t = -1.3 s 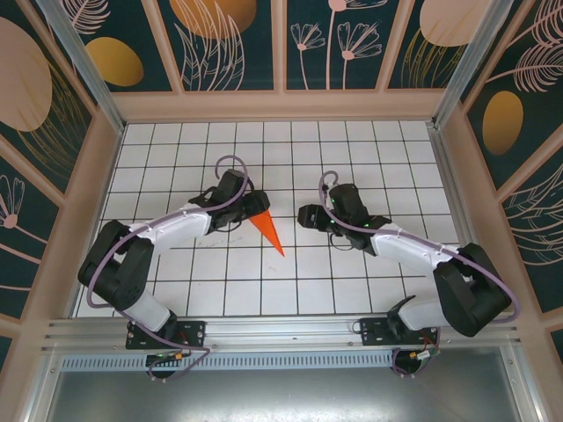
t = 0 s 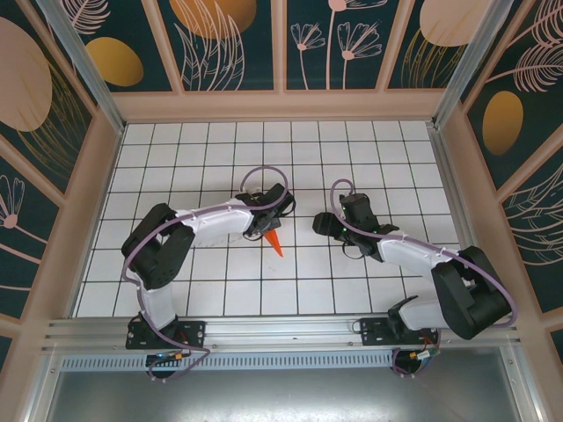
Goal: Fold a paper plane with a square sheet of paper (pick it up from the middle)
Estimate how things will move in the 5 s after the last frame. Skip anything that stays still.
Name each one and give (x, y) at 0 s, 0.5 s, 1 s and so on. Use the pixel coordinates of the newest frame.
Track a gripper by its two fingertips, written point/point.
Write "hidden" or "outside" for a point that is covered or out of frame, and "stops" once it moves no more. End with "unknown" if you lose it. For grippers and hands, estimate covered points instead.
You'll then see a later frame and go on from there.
orange paper plane: (269, 229) (281, 225) (290, 223) (291, 228) (291, 233) (292, 233) (293, 233) (293, 234) (293, 235) (295, 233) (301, 231)
robot's left gripper: (258, 223)/(262, 221) (268, 212)/(268, 212) (282, 221)/(283, 221) (283, 229)/(283, 228) (283, 228)/(283, 228) (282, 230)/(282, 229) (281, 231)/(281, 230) (281, 231)/(282, 231) (284, 231)/(284, 231) (281, 231)/(284, 229) (244, 225)/(265, 213)
robot's right gripper: (318, 222)/(336, 227) (316, 210)/(334, 215) (301, 208)/(310, 211) (292, 217)/(301, 220) (288, 218)/(298, 221) (292, 226)/(305, 230) (289, 234)/(306, 238) (285, 238)/(301, 242) (286, 241)/(298, 243) (296, 239)/(297, 239) (304, 234)/(305, 234)

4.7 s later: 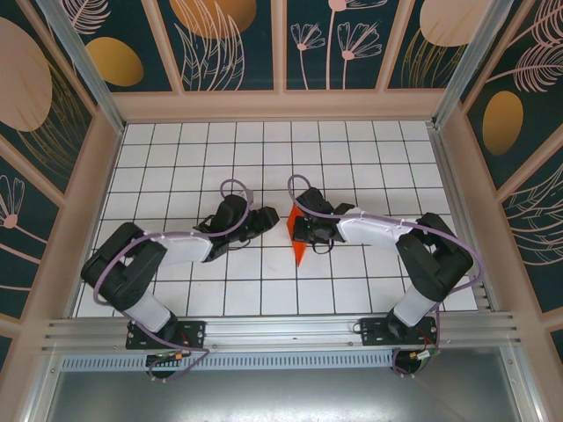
orange paper plane: (298, 230) (303, 232) (299, 231) (303, 222) (302, 220) (303, 213) (309, 188) (307, 185) stops
robot's left gripper: (268, 222)/(277, 216) (235, 228)/(259, 215) (233, 231)/(257, 217) (231, 231)/(256, 218) (231, 232)/(255, 219) (228, 233)/(253, 220) (221, 226)/(246, 213) (220, 223)/(246, 210) (197, 193)/(225, 178) (143, 201)/(174, 184) (142, 206)/(174, 196)
robot's right gripper: (300, 235)/(301, 235) (303, 236)/(306, 236) (299, 237)/(303, 238) (303, 224)/(303, 224) (305, 223)/(308, 223) (306, 222)/(307, 222) (310, 191)/(312, 191) (309, 190)/(314, 191) (307, 165)/(324, 168) (390, 166)/(419, 180) (391, 191)/(421, 201)

